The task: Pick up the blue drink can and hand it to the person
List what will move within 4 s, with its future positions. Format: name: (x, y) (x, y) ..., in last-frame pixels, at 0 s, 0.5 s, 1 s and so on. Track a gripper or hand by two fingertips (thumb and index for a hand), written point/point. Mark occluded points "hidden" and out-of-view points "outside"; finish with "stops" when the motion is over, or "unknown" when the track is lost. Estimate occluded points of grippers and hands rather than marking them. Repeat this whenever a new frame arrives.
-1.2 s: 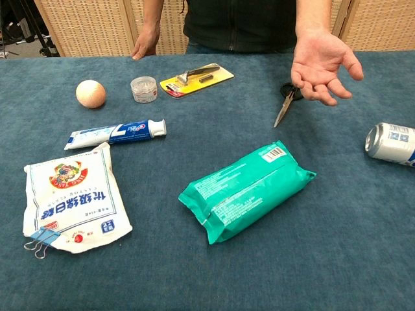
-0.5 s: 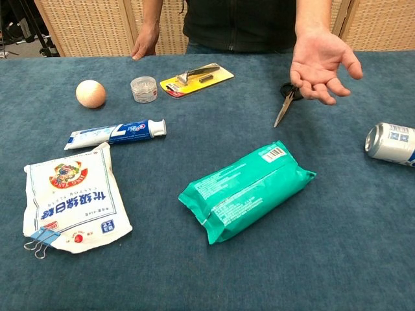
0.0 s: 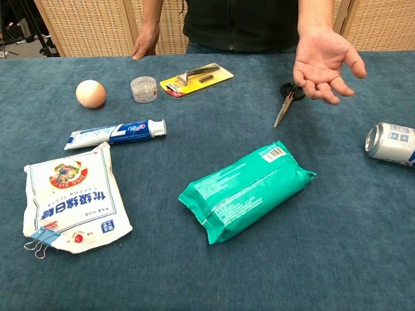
blue and white drink can: (405, 145) (401, 144) (407, 109) (410, 58) (393, 15) (366, 22) (352, 47) stops
robot gripper: outside (407, 124)/(414, 165) outside outside outside outside (329, 4)/(325, 24) outside outside
right hand: (362, 76)/(352, 94) (363, 77)/(352, 95) (363, 78)/(352, 96) (365, 78)/(355, 96) (369, 76)/(359, 94) (372, 73)/(363, 86) (368, 74)/(361, 83) (360, 81)/(352, 89) (361, 81)/(353, 89)

